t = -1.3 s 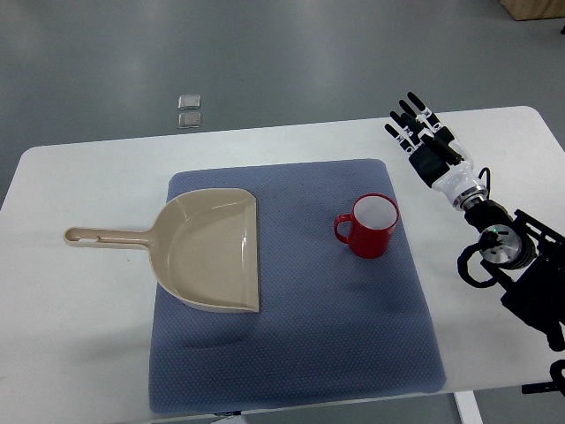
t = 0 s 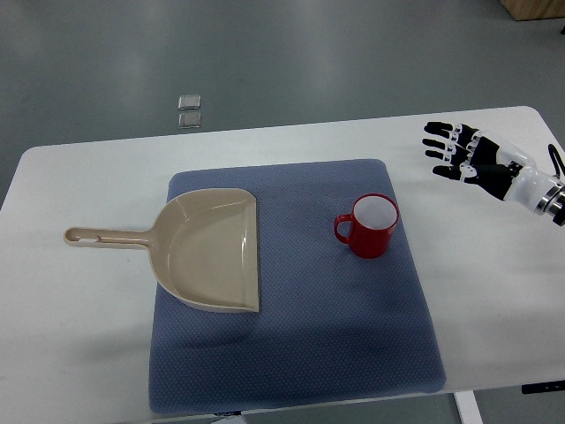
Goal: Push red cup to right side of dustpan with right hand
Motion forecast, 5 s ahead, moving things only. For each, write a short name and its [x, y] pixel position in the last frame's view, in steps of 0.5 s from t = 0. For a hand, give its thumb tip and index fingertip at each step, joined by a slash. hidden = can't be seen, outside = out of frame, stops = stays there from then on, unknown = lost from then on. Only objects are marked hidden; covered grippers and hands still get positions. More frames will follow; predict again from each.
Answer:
red cup: [369, 226] [369, 226] [369, 226] [369, 226] [369, 226] [349, 231] [318, 237] [294, 246] [284, 252] stops
right robot hand: [434, 170]/[427, 125] [418, 205]/[408, 157] [401, 238]/[389, 190] [381, 238]/[373, 190] [361, 239]/[357, 190] [339, 242]/[336, 193] [308, 246]/[307, 196] [285, 253]/[284, 202] [275, 256]/[275, 202] [300, 206]/[307, 159] [389, 171]/[381, 134]

